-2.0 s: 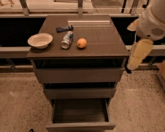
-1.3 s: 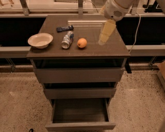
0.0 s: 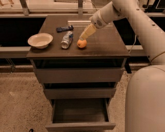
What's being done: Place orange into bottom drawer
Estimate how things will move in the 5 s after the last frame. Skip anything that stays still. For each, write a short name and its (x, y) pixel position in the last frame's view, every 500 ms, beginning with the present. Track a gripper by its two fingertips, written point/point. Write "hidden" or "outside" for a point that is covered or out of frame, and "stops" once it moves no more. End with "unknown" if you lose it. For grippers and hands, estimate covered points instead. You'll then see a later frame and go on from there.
orange: (82, 43) (82, 43) (82, 43) (82, 43) (82, 41) (86, 41) (96, 46) (106, 51) (110, 67) (110, 81) (104, 77)
robot gripper: (81, 39)/(81, 36) (79, 43)/(80, 39) (80, 46)/(80, 41) (80, 48)/(81, 40) (80, 46)/(81, 40) (84, 46)/(84, 41) (93, 51)/(94, 44) (102, 56)/(104, 47) (108, 72)/(109, 63) (108, 86)/(109, 76) (101, 82)/(104, 71)

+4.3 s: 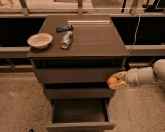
orange: (112, 82) (106, 78) (100, 79) (94, 81) (91, 89) (90, 99) (89, 111) (88, 112) (86, 111) (82, 111) (82, 111)
robot gripper: (110, 87)/(111, 77) (104, 83)/(106, 73) (97, 84)/(99, 73) (91, 86)/(93, 75) (89, 94)/(91, 83) (88, 104)/(90, 93) (87, 116)/(88, 105) (86, 117)/(87, 106) (84, 115)/(86, 106) (81, 115)/(82, 106) (80, 116)/(83, 105)

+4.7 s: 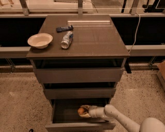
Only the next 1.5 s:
orange: (81, 111) (83, 110) (85, 109) (86, 109)
robot gripper: (80, 115)/(81, 106) (80, 117)/(84, 104) (81, 118)/(87, 102) (82, 119)/(88, 101)

